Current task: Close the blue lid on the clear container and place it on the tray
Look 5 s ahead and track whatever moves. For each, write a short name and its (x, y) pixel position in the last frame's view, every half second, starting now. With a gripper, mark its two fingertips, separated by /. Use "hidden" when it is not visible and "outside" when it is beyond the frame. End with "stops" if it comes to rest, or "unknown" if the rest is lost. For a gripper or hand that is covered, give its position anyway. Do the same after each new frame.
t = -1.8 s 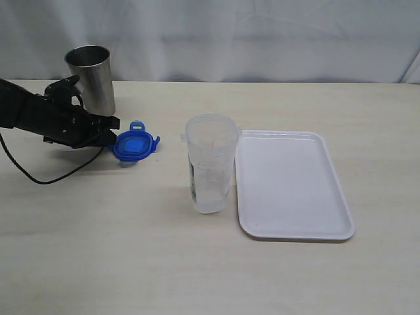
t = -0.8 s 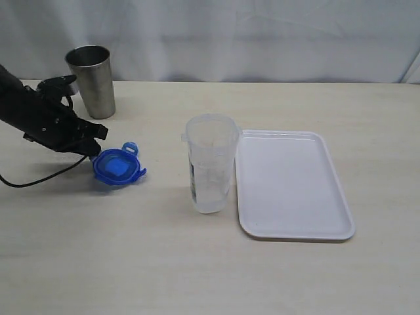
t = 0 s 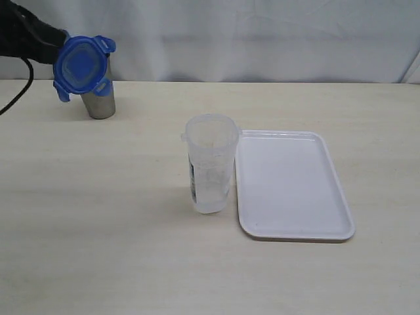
blue lid: (82, 66) (144, 40) (175, 27) (195, 24) (214, 43) (226, 70) (226, 79) (229, 70) (227, 73) (225, 87) (231, 90)
robot's left gripper: (65, 35)/(67, 36) outside outside outside (219, 16)/(219, 19) (234, 56)/(234, 59) (222, 61)/(222, 63) (231, 53)/(232, 55) (214, 29)/(214, 31) (224, 76)/(224, 78) (233, 81)/(233, 83)

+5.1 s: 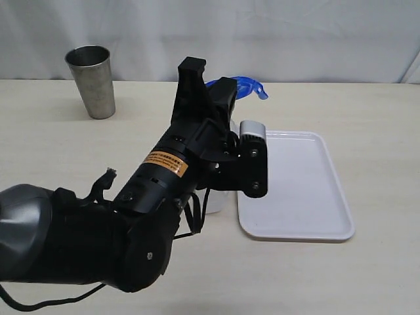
blue lid: (232, 90) (220, 102) (215, 109) (213, 114) (213, 113) (210, 105) (214, 100) (218, 78) (201, 77) (208, 88) (215, 98)
robot's left gripper: (231, 81)/(231, 83) (219, 95)/(219, 98) (218, 106)/(218, 108) (216, 116)/(216, 118) (216, 108)/(216, 110) (207, 95)/(207, 97) (207, 86)/(208, 88) (213, 63)/(214, 66) (198, 67)/(198, 69) (213, 81)/(213, 83) (218, 92)/(219, 94)

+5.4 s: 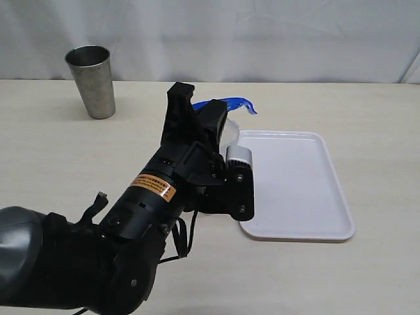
blue lid: (220, 106) (214, 112) (212, 118) (209, 117) (210, 119) (211, 120) (210, 122) (212, 124) stops
robot's left gripper: (221, 103)/(221, 105) (219, 120)/(219, 122) (216, 126)/(216, 128) (216, 130)/(216, 132) (211, 131)/(211, 133) (219, 138)/(219, 140) (221, 137)/(221, 139) (224, 142)/(224, 144) (218, 141)/(218, 143) (222, 146)/(222, 148) (221, 146)/(221, 148)

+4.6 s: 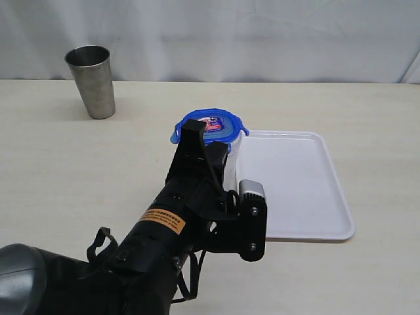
robot's left gripper: (222, 146)/(222, 148) (221, 146)/(221, 148) (220, 143)/(220, 146) (221, 145)/(220, 147) (221, 145)/(221, 148) (221, 150)/(221, 152) (221, 150)/(221, 152) (220, 151)/(220, 156) (214, 126)/(215, 161) (202, 128)/(206, 165) (205, 137)/(210, 174)

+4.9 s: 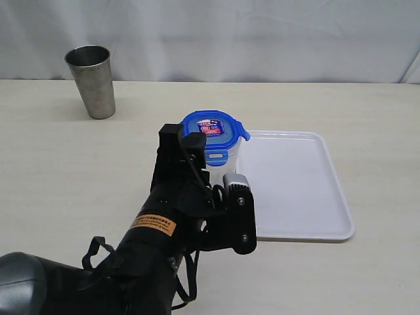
robot's left gripper: (200, 133)/(205, 170) (201, 136)/(207, 174) (169, 133)/(182, 171) (109, 163)/(136, 197) (85, 139)/(105, 150) (108, 94)/(108, 94) (127, 92)/(127, 92) (131, 99)/(131, 99) (138, 112)/(138, 112) (161, 131)/(161, 131) (169, 126)/(169, 126)
robot's right gripper: outside outside outside outside outside outside outside outside (360, 166)/(363, 165) (265, 185)/(267, 184) (260, 165)/(263, 164)

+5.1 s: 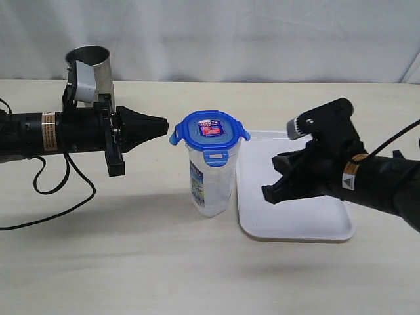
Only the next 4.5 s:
robot's left gripper: (169, 126)/(169, 126) (162, 109)/(162, 109) (167, 108)/(167, 108) (175, 118)/(175, 118) (180, 132)/(180, 132) (180, 135)/(180, 135) (179, 140)/(179, 140) (168, 129)/(168, 129) (176, 134)/(176, 134) (177, 135)/(177, 135)
robot's right gripper: (276, 164)/(278, 163) (265, 162)/(266, 161) (253, 158)/(254, 157) (251, 166)/(252, 165) stops

